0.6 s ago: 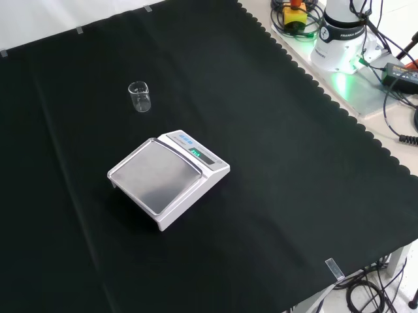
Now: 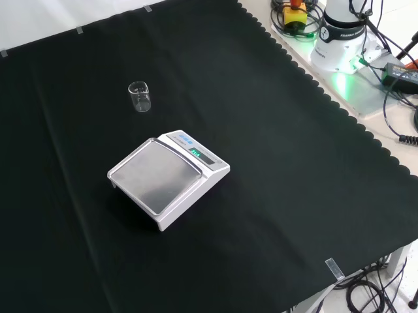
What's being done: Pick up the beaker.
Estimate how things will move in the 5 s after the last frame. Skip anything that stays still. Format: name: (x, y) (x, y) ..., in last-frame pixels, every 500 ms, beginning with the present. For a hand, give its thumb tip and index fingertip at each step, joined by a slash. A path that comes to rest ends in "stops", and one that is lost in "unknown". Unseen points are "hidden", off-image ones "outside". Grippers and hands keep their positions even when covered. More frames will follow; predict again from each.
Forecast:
white five-fingered robot hand: outside outside outside (168, 29)/(115, 8) (157, 56)/(103, 37) (153, 78)/(105, 64) (155, 93)/(108, 82) (156, 99)/(111, 89) (157, 101)/(114, 91) (155, 100)/(124, 95) (153, 105)/(125, 99)

